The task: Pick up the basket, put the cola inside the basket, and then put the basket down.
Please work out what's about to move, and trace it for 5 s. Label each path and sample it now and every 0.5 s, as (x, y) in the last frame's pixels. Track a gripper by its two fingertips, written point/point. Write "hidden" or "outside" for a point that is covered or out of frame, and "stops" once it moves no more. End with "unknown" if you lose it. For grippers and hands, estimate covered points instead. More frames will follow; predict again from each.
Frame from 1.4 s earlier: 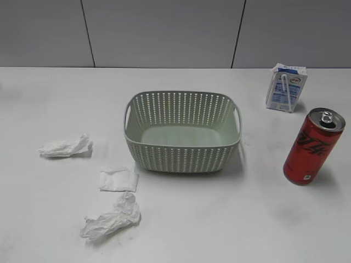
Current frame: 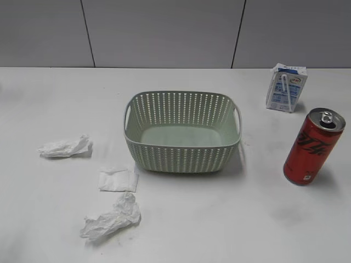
green plastic basket: (183, 131) (183, 131) (183, 131) (183, 131) (182, 132) (179, 131) (177, 114) (154, 115) (144, 116) stops
robot's left gripper: outside outside (71, 79)/(102, 80) (119, 114)/(147, 117) (122, 127)/(145, 129) (132, 135)/(132, 135) (129, 113)/(129, 113) (96, 108)/(96, 108) (83, 133)/(83, 133) (87, 129)/(87, 129) (90, 126)/(90, 126)
robot's right gripper: outside outside outside outside outside outside outside outside outside (329, 101)/outside (314, 118)/outside

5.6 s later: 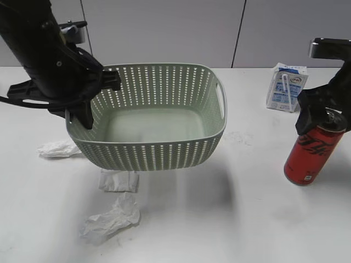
green plastic basket: (147, 116) (148, 115) (150, 108) (151, 123) (152, 123) (154, 124) (161, 127) (168, 131) (174, 130) (179, 130) (181, 129)
red cola can: (315, 146) (322, 134) (298, 54) (224, 48) (206, 90) (194, 122) (199, 126) (205, 131) (208, 128) (211, 126) (212, 125)
robot's left gripper: (90, 126)/(90, 126) (91, 125)/(91, 125) (96, 114)/(96, 114) (99, 125)/(100, 125) (100, 125)/(100, 125) (100, 125)/(100, 125) (108, 129)/(108, 129) (118, 135)/(118, 135) (135, 129)/(138, 128) (117, 135)/(149, 131) (116, 84)/(147, 81)
robot's right gripper: (308, 133)/(341, 133) (317, 119)/(346, 118) (289, 22)/(321, 15) (191, 47)/(220, 36) (176, 99)/(200, 88) (163, 56)/(197, 44) (244, 5)/(277, 1) (338, 39)/outside outside outside outside

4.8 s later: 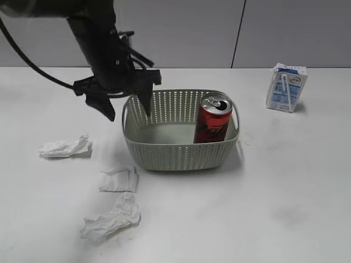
robot's left gripper: (118, 119)/(149, 115) (100, 17)/(134, 15) outside outside outside stops

